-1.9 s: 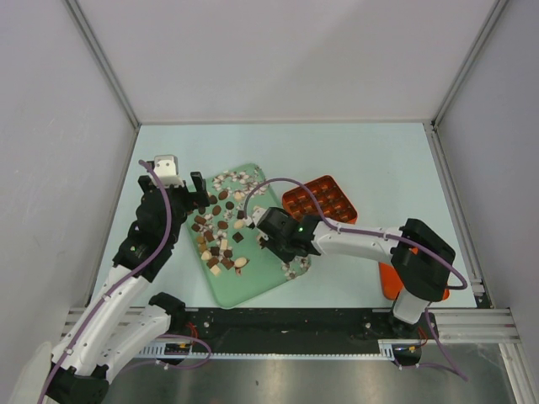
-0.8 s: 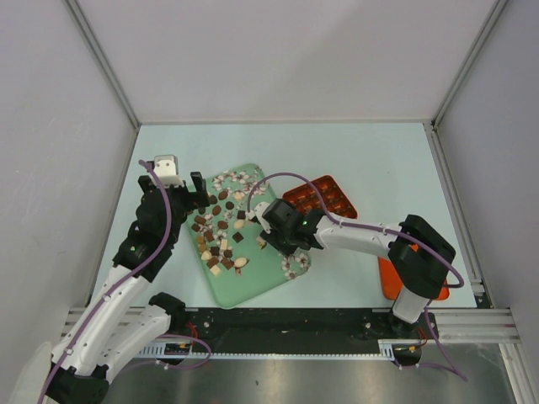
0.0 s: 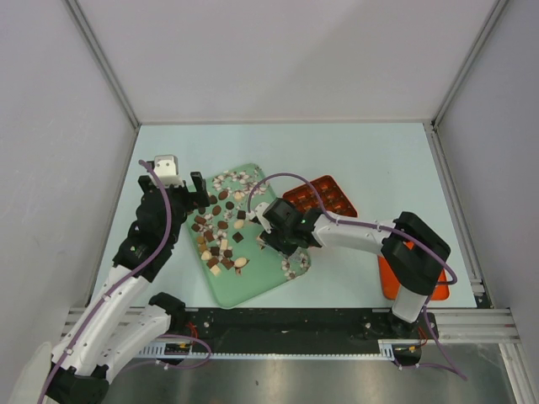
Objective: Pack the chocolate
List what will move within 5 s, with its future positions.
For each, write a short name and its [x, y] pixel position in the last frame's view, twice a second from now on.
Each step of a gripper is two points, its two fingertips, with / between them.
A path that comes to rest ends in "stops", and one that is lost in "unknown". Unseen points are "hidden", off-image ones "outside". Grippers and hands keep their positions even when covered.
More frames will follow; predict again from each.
pale blue tweezers: hidden hidden hidden [276, 233] [275, 230] [269, 239] [269, 244] [276, 232] [283, 218] [289, 208] [288, 210]
robot's left gripper: [170, 182]/[203, 180] [170, 182]/[203, 180] [174, 182]/[206, 181] [183, 188]/[214, 188] [228, 215]/[250, 215] [251, 221]/[264, 219] [263, 227]/[264, 226] [264, 217]/[264, 217] [274, 196]/[274, 196] [277, 189]/[277, 189] [274, 191]/[277, 192]
robot's right gripper: [281, 251]/[286, 243] [278, 252]/[285, 242] [281, 252]/[288, 242] [288, 247]/[289, 246] [283, 239]/[284, 237] [272, 248]/[273, 246] [267, 247]/[269, 246] [271, 235]/[287, 225] [288, 209]/[299, 208] [283, 209]/[286, 209] [283, 214]/[283, 214]

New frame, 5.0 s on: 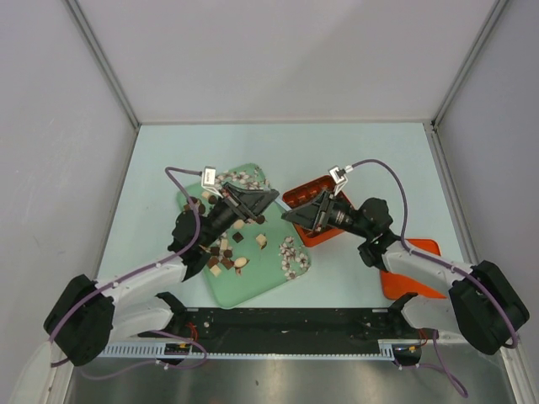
pale blue tweezers: [288, 210] [279, 210] [279, 221] [277, 229] [271, 230] [269, 230] [271, 229] [276, 227] [277, 225] [275, 225] [273, 227]
robot's left gripper: [275, 190]/[277, 191] [243, 183]/[258, 183] [262, 210]/[274, 207] [267, 218]/[269, 216] [266, 225]/[266, 225] [265, 226]/[265, 226] [259, 226]/[262, 218] [255, 217]/[262, 213] [264, 206]/[270, 204] [263, 203]/[265, 202] [259, 207]/[259, 206]
robot's right gripper: [283, 214]/[283, 213] [282, 222]/[284, 220] [277, 227]/[280, 225] [276, 234]/[279, 231] [266, 236]/[280, 224] [266, 242]/[281, 230] [277, 231]/[279, 230] [281, 221]/[282, 221] [276, 224]/[277, 224] [274, 227]/[275, 227] [273, 227]/[283, 225]

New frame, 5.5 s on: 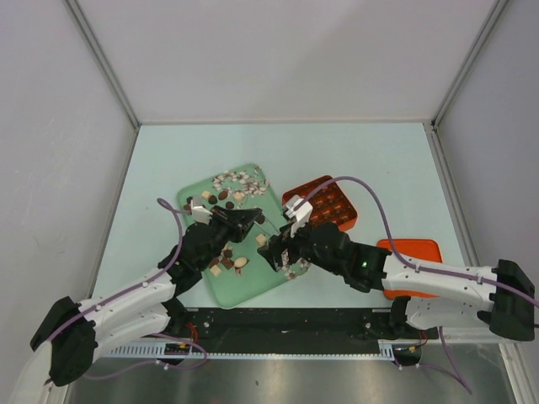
white square chocolate: [261, 239] [261, 239] [261, 239] [261, 239] [261, 239] [261, 239] [261, 239] [261, 239] [261, 239] [260, 239] [261, 217]
robot's left gripper: [259, 211]/[260, 209] [259, 208]/[259, 207] [259, 211]/[259, 207] [220, 200]/[229, 188] [185, 187]/[214, 186] [168, 199]/[200, 196] stops
robot's right gripper: [259, 248]/[279, 229] [260, 238]/[279, 222] [264, 230]/[270, 225] [273, 237]/[277, 233] [272, 245]/[275, 241] [273, 241]/[277, 237] [269, 241]/[276, 235] [268, 244]/[275, 238] stops

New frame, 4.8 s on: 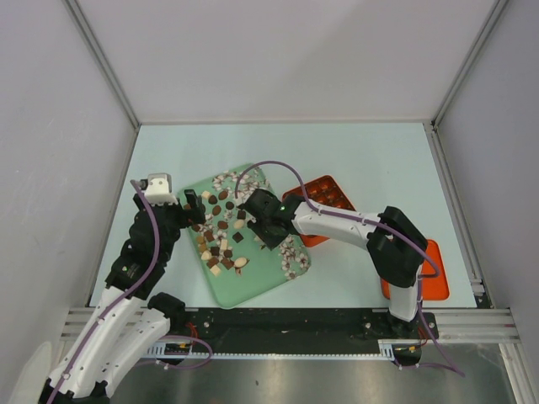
pale blue tweezers: hidden hidden hidden hidden hidden [332, 186] [329, 185] [293, 202] [269, 220] [253, 238] [247, 239]
white square chocolate: [259, 238] [273, 200] [317, 183] [328, 180] [326, 183] [326, 186] [325, 188] hidden hidden [325, 188] [325, 188]
robot's right gripper: [270, 245]/[274, 241] [279, 224]/[283, 221] [332, 187]/[336, 186] [336, 189]/[340, 188] [334, 191]/[338, 190] [331, 192]/[340, 190] [331, 192]/[337, 191] [295, 203]/[301, 200] [261, 237]/[267, 233] [254, 242]/[261, 237] [249, 240]/[257, 235]

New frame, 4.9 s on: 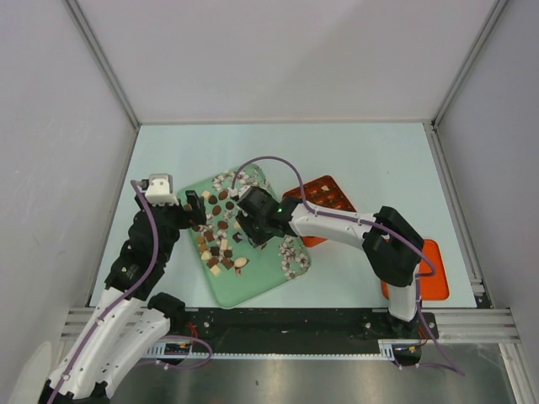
pale blue tweezers: [248, 239] [244, 239] [254, 251] [254, 252] [255, 249] [257, 238] [255, 239] [253, 241] [251, 234] [252, 228] [253, 229]
robot's left gripper: [170, 199]/[201, 197] [170, 199]/[201, 197] [170, 199]/[201, 197] [170, 199]/[201, 197] [171, 201]/[202, 199] [204, 221]/[228, 220] [232, 230]/[242, 227] [238, 228]/[239, 228] [236, 228]/[237, 227] [238, 224]/[238, 222] [239, 224]/[239, 223]
robot's right gripper: [251, 242]/[259, 237] [246, 241]/[255, 235] [246, 247]/[255, 240] [252, 253]/[259, 246] [258, 248]/[258, 248] [257, 235]/[257, 235] [255, 237]/[255, 237] [254, 236]/[255, 236] [255, 241]/[273, 227] [247, 239]/[264, 223] [246, 237]/[261, 223]

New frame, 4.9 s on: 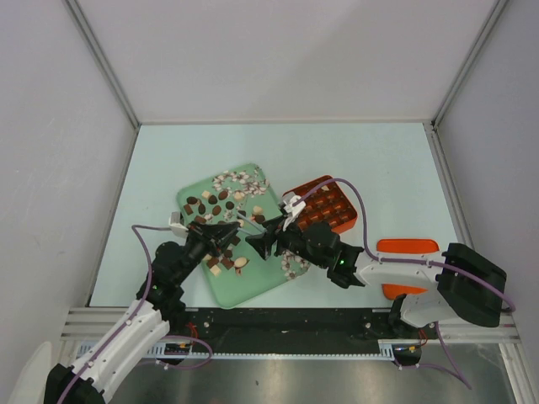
pale blue tweezers: [253, 227] [253, 232] [255, 234] [253, 240] [251, 245] [250, 246] [250, 246] [248, 246] [251, 241] [272, 218] [304, 190]
dark square chocolate: [235, 240] [235, 240] [235, 240] [235, 240] [235, 240] [235, 240] [234, 239] [234, 239] [237, 235] [259, 210] [296, 182]
robot's left gripper: [239, 225]/[239, 223] [239, 224]/[239, 223] [222, 222]/[228, 210] [167, 202]/[194, 195] [160, 209]/[190, 203] stops
robot's right gripper: [246, 237]/[261, 223] [250, 234]/[256, 228] [256, 239]/[259, 235] [254, 244]/[259, 240] [253, 248]/[258, 243] [252, 249]/[258, 243] [250, 248]/[257, 242] [247, 249]/[254, 243] [246, 249]/[251, 244] [253, 237]/[258, 233] [305, 195]/[310, 194]

